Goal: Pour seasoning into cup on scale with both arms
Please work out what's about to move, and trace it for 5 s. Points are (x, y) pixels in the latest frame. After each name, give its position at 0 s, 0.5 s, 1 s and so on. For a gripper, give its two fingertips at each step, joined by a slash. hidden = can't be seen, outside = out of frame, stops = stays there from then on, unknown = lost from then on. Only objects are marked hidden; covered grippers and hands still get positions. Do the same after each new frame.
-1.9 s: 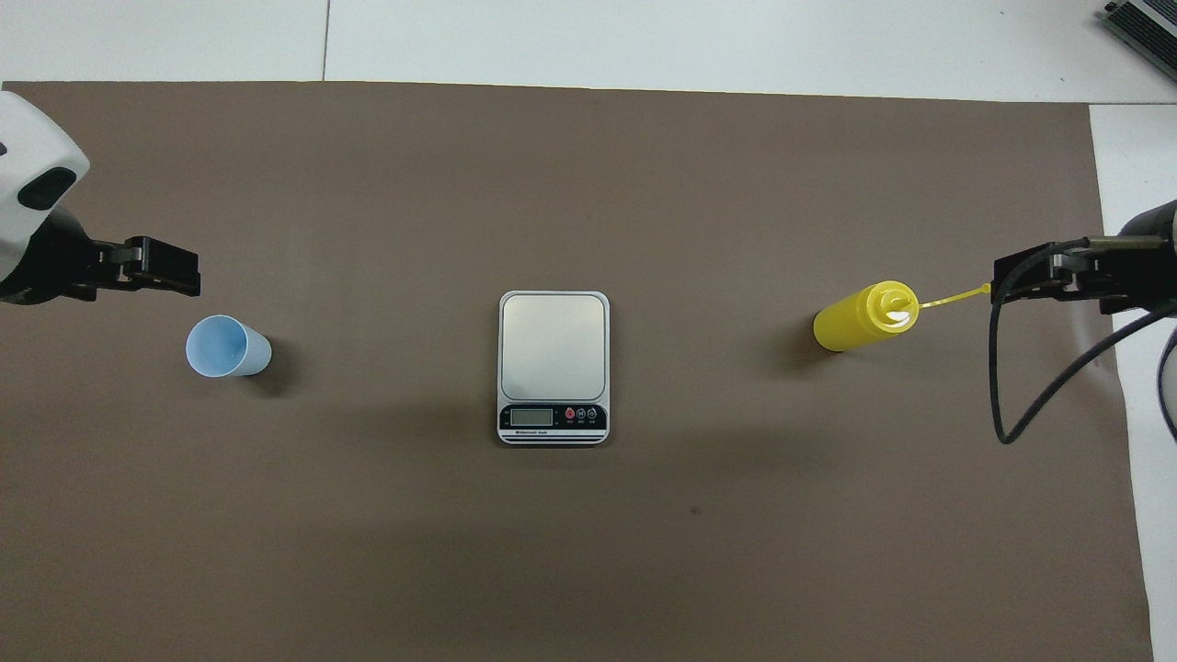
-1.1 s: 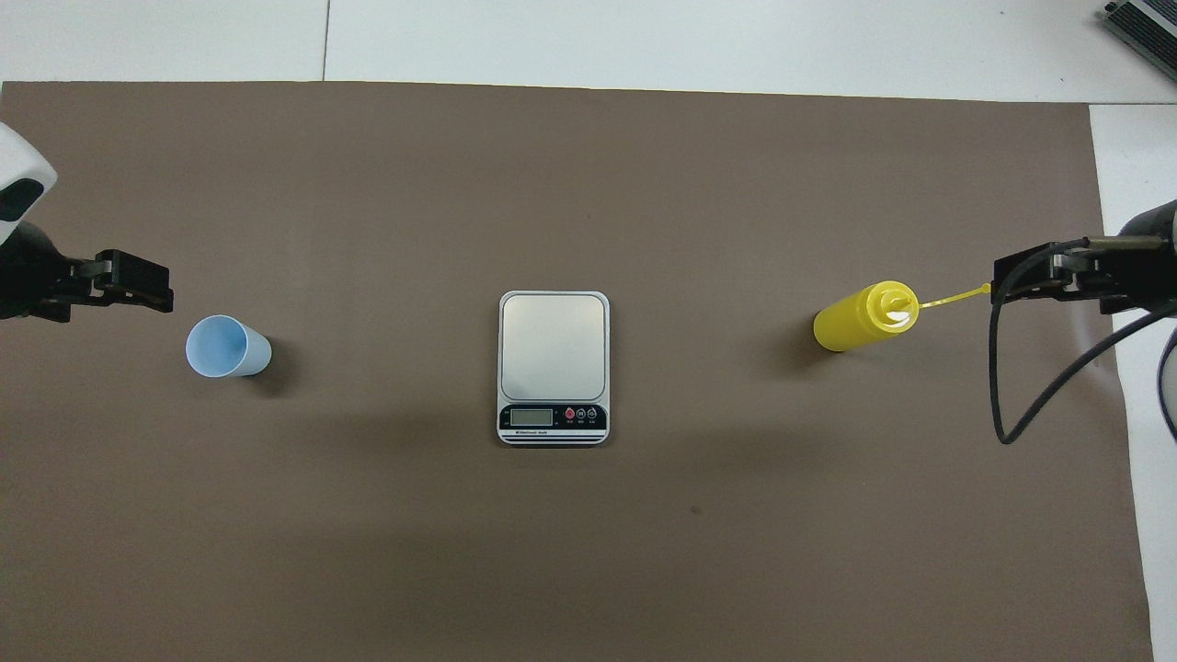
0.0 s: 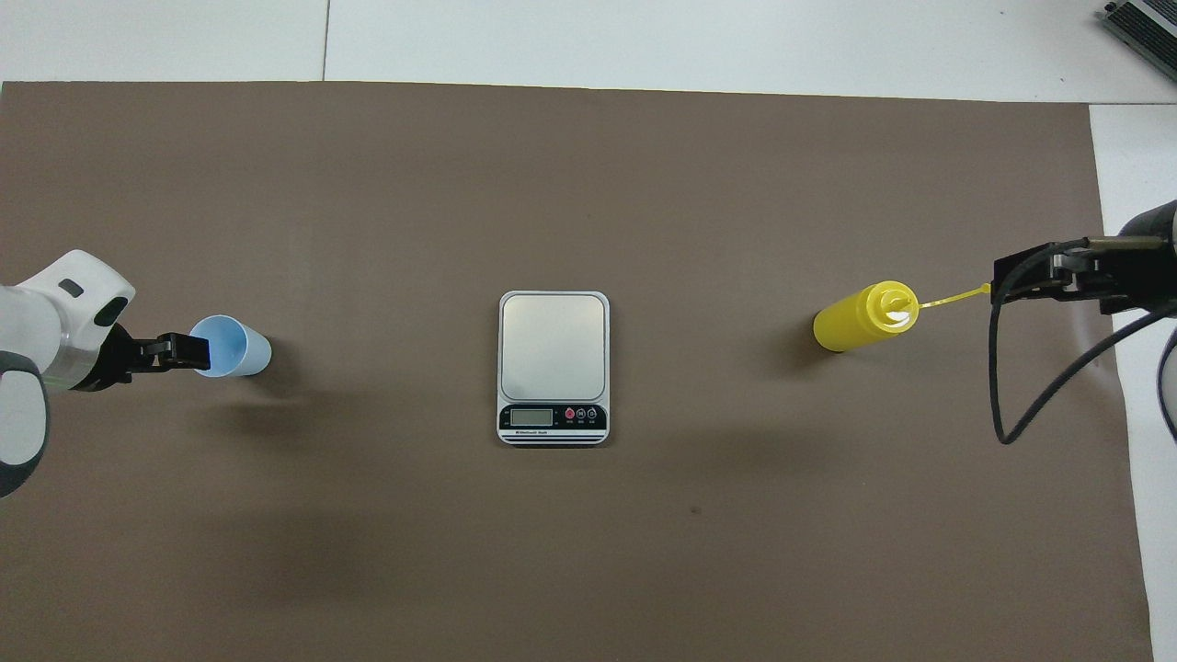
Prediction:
light blue cup: (228, 348) (228, 348) (228, 356) (227, 357) (278, 328) (378, 314) (438, 315) (492, 319) (533, 319) stops
robot's left gripper: (197, 358)/(122, 371) (217, 358)/(149, 371) (217, 363)/(168, 373) (204, 362)/(201, 362) (247, 334)/(244, 335) (359, 327)/(356, 328) (420, 329)/(416, 330) (478, 329)/(475, 331) (520, 339)/(517, 340) stops

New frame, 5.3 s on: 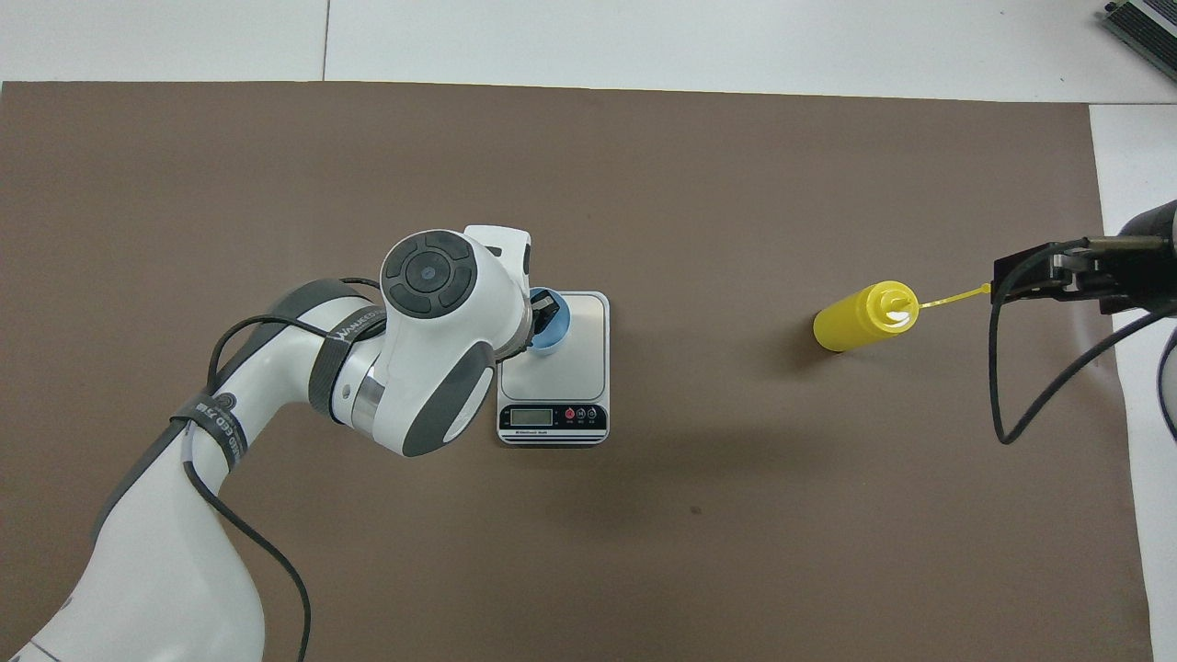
robot's left gripper: (522, 337)/(520, 339) (523, 338)/(517, 342) (531, 329)/(503, 351) (526, 305)/(493, 330) (451, 263)/(418, 292) (322, 256)/(279, 279) (209, 284)/(157, 293) (110, 309)/(45, 311) (120, 285)/(49, 287) (158, 279)/(85, 280) (185, 281)/(114, 283)
robot's right gripper: (1105, 300)/(1001, 292) (1105, 300)/(1001, 292) (1105, 300)/(1001, 292) (1105, 300)/(1001, 292) (1109, 300)/(1005, 291) (1133, 307)/(1030, 299) (1098, 313)/(1013, 323) (1066, 311)/(1003, 342) (1019, 312)/(977, 356) (970, 301)/(936, 352) (933, 294)/(902, 347)

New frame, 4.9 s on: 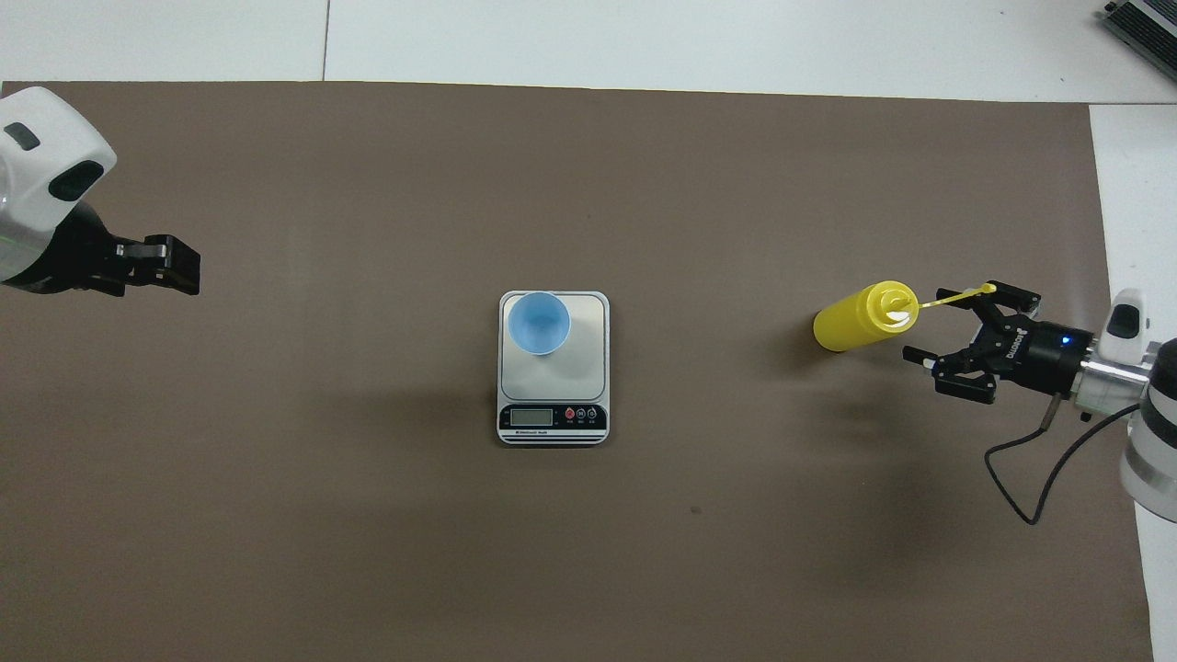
yellow squeeze bottle: (864, 316) (864, 316) (864, 316) (862, 314) (861, 312) (862, 306) (865, 293) (852, 284) (825, 272) (780, 273) (730, 279)
robot's left gripper: (186, 281)/(115, 283) (176, 280)/(101, 284) (177, 280)/(101, 286) (174, 279)/(98, 288) (160, 280)/(82, 285) (166, 278)/(66, 284) stops
robot's right gripper: (937, 294)/(906, 348) (909, 294)/(879, 346) (872, 297)/(846, 349) (851, 287)/(823, 338) (840, 291)/(822, 324) (842, 287)/(827, 313) (846, 274)/(829, 300) (837, 269)/(819, 296) (813, 264)/(793, 292) (781, 258)/(760, 289) (730, 267)/(711, 301)

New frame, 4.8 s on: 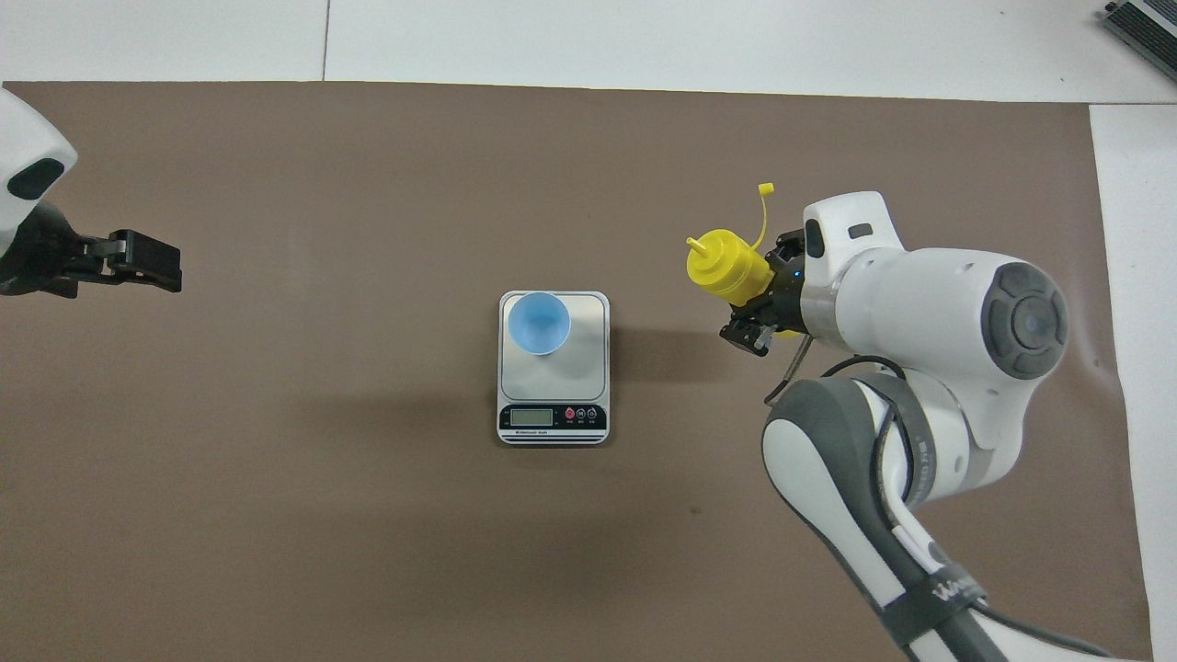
yellow squeeze bottle: (747, 279) (708, 277) (678, 275) (665, 279) (661, 290) (658, 300) (655, 311) (655, 315) (651, 320) (658, 315) (669, 310)
robot's right gripper: (750, 266)/(730, 299) (713, 264)/(695, 297) (685, 254)/(669, 287) (680, 254)/(667, 288) (665, 266)/(659, 300) (663, 271)/(660, 306) (661, 281)/(659, 314) (660, 283)/(659, 315) (659, 288)/(659, 317) (663, 282)/(661, 310) (669, 279)/(660, 308)

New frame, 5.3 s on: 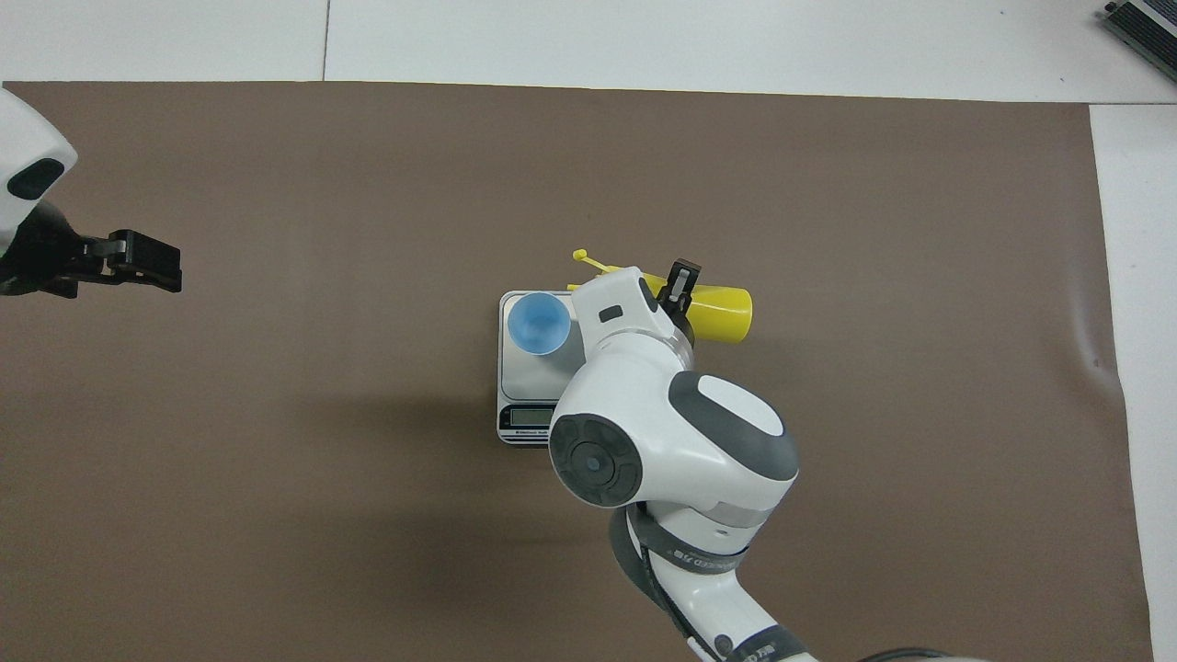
yellow squeeze bottle: (677, 307) (681, 282) (721, 267) (774, 256) (829, 265) (856, 280) (866, 293) (874, 298) (880, 301) stops
robot's right gripper: (684, 277)/(671, 306) (701, 262)/(683, 291) (709, 248)/(692, 277) (767, 239)/(753, 268) (819, 250)/(807, 279) (831, 267)/(819, 295) (847, 277)/(836, 303) (857, 273)/(841, 313) (874, 266)/(850, 323) (891, 278)/(866, 333) (929, 293)/(905, 347)

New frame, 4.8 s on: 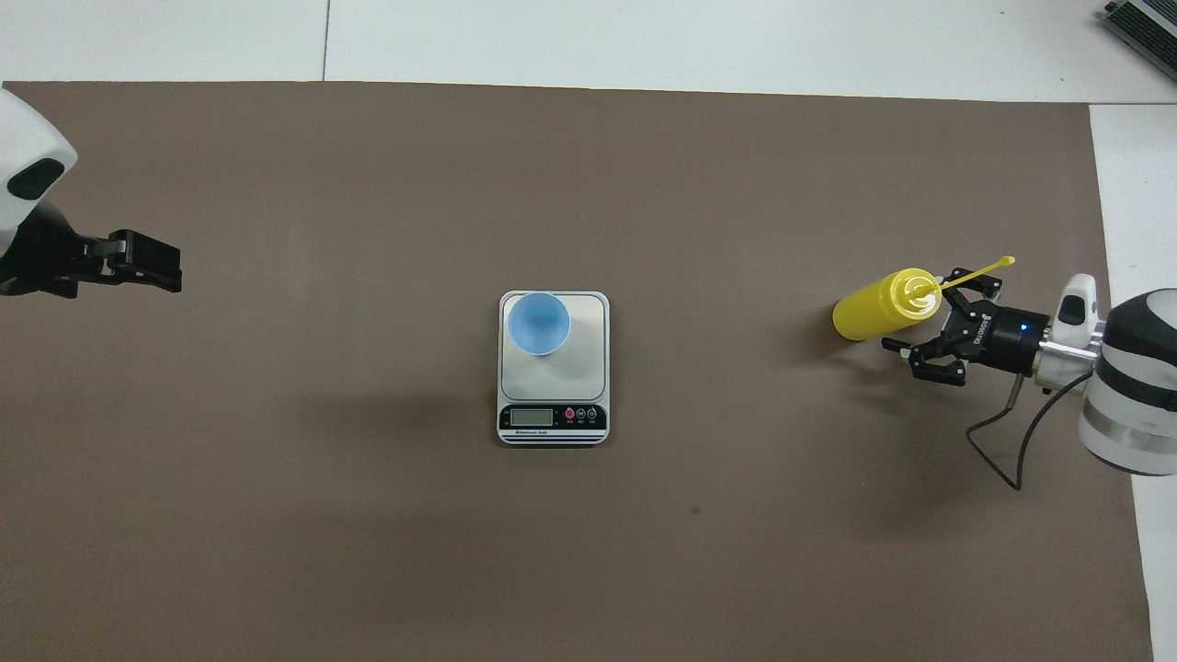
robot's right gripper: (909, 283)/(884, 337) (960, 303)/(935, 359) (1000, 313)/(975, 369) (1023, 328)/(994, 380) (1033, 344)/(995, 386) (1024, 356)/(967, 382) (1025, 346)/(950, 350) (1041, 313)/(955, 306) (1068, 278)/(976, 272) (1101, 273)/(1001, 263) (1106, 297)/(1004, 287)

